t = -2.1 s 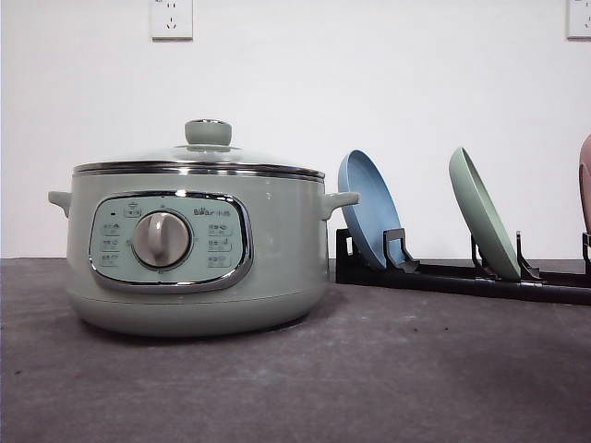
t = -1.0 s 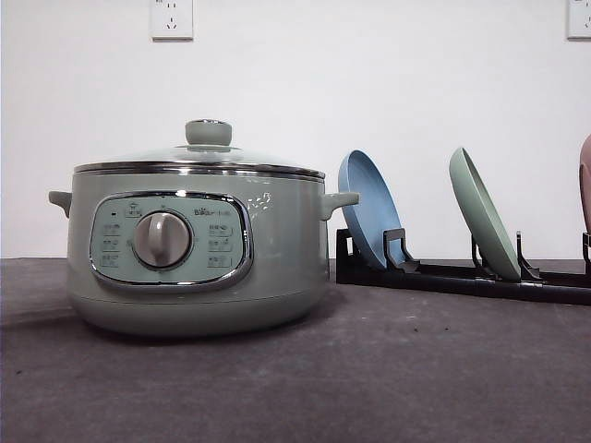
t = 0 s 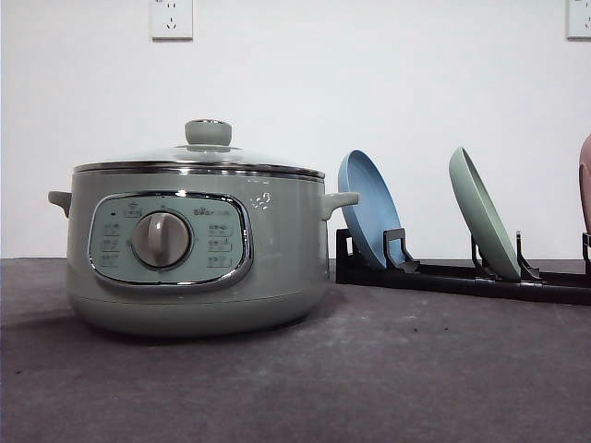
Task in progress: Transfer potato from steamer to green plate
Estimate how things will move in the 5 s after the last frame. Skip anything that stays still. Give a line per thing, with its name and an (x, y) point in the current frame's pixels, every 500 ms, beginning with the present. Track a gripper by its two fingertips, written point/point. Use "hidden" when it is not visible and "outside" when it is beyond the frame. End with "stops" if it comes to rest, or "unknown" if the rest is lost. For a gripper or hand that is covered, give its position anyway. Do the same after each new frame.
green plate: (485, 214) (485, 214) (485, 214) (485, 214) (485, 214) (485, 214) (484, 214) (480, 185) (483, 90) (512, 20) (534, 5)
right gripper: outside outside outside outside (421, 96)/(483, 129) (423, 124)/(478, 148) (430, 154)/(469, 167) (445, 133)/(458, 129) (445, 61)/(457, 57) outside outside

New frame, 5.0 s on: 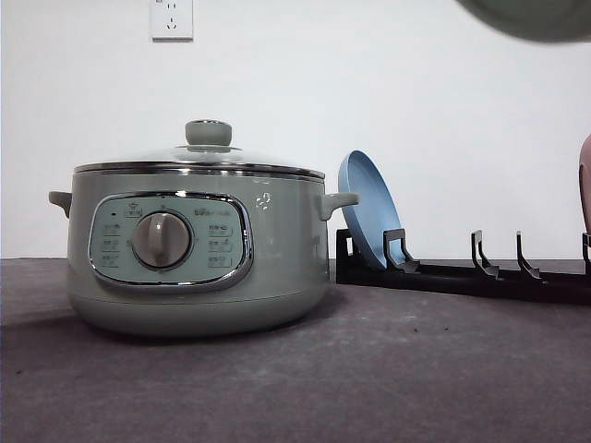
green plate: (536, 6) (517, 96) (497, 252) (494, 329) (497, 367) stops
right gripper: outside (486, 49)/(489, 32) (456, 254)/(462, 235) (452, 368)/(459, 329) (454, 425)/(465, 355) (477, 319)/(499, 265) (526, 68)/(568, 39) outside outside outside outside

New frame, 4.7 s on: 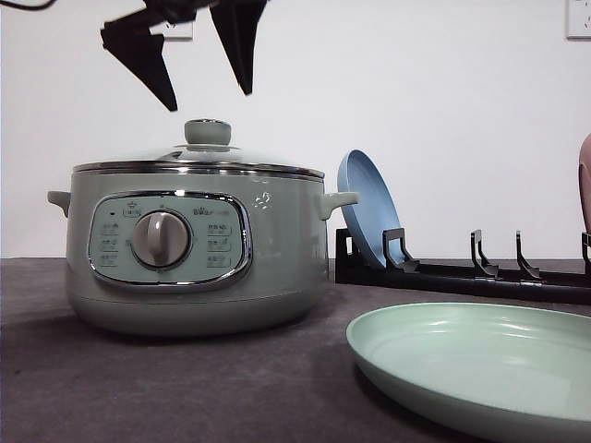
glass lid with green knob: (200, 156) (200, 156) (200, 156) (200, 156) (201, 153) (200, 145) (192, 120) (161, 104) (78, 112) (34, 113) (26, 113)
left gripper: (174, 111)/(248, 94) (176, 128)/(248, 116) (180, 139)/(245, 132) (188, 140)/(234, 137) (189, 134)/(234, 133) (187, 124)/(232, 124) (178, 92)/(222, 92) (148, 71)/(190, 73) (66, 80)/(108, 83) (18, 84)/(63, 87) (9, 84)/(54, 87)
right gripper: outside outside outside outside outside outside outside outside outside (288, 0)/(321, 54) (232, 75)/(273, 111)

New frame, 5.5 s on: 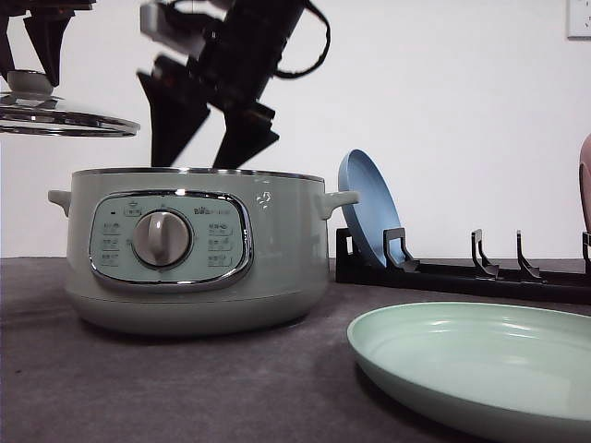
orange-brown potato: hidden hidden hidden hidden hidden (317, 60) (421, 149) (525, 237) (519, 310) (523, 341) (525, 346)
right gripper: (154, 179)/(205, 189) (164, 201)/(210, 209) (174, 224)/(215, 231) (183, 246)/(220, 251) (226, 100)/(272, 105) (290, 59)/(340, 61) (391, 150)/(440, 146) (492, 242)/(541, 230) (478, 317)/(538, 304) (474, 345)/(546, 332) outside

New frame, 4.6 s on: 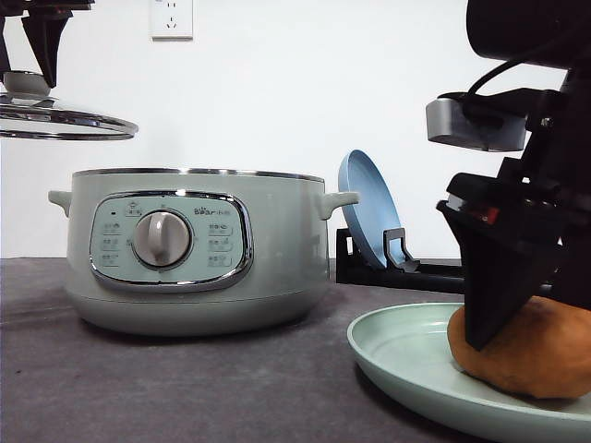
glass lid with green knob: (25, 114) (29, 115) (50, 114) (117, 110) (170, 106) (185, 122) (194, 134) (201, 137) (199, 150) (200, 154) (200, 156)
left gripper: (7, 85)/(53, 88) (11, 85)/(57, 87) (32, 83)/(77, 85) (102, 77)/(146, 79) (154, 71)/(199, 71) (171, 89)/(216, 87) (181, 102)/(226, 100) (187, 106)/(231, 104) (188, 125)/(231, 124) (189, 131)/(232, 132) (189, 134)/(232, 134)

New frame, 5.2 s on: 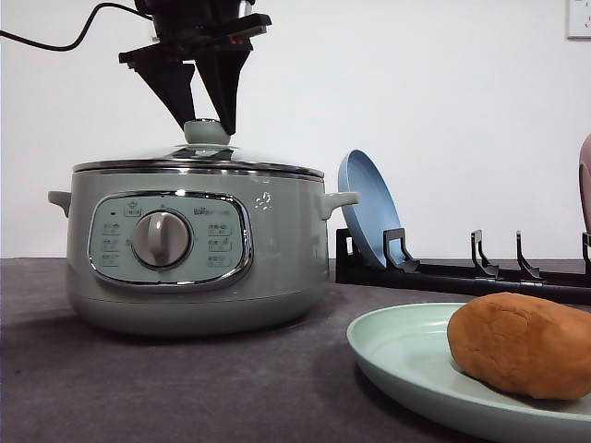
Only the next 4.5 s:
left gripper: (188, 134)/(232, 135) (187, 134)/(231, 135) (185, 139)/(244, 131) (167, 77)/(229, 60) outside outside outside outside outside outside

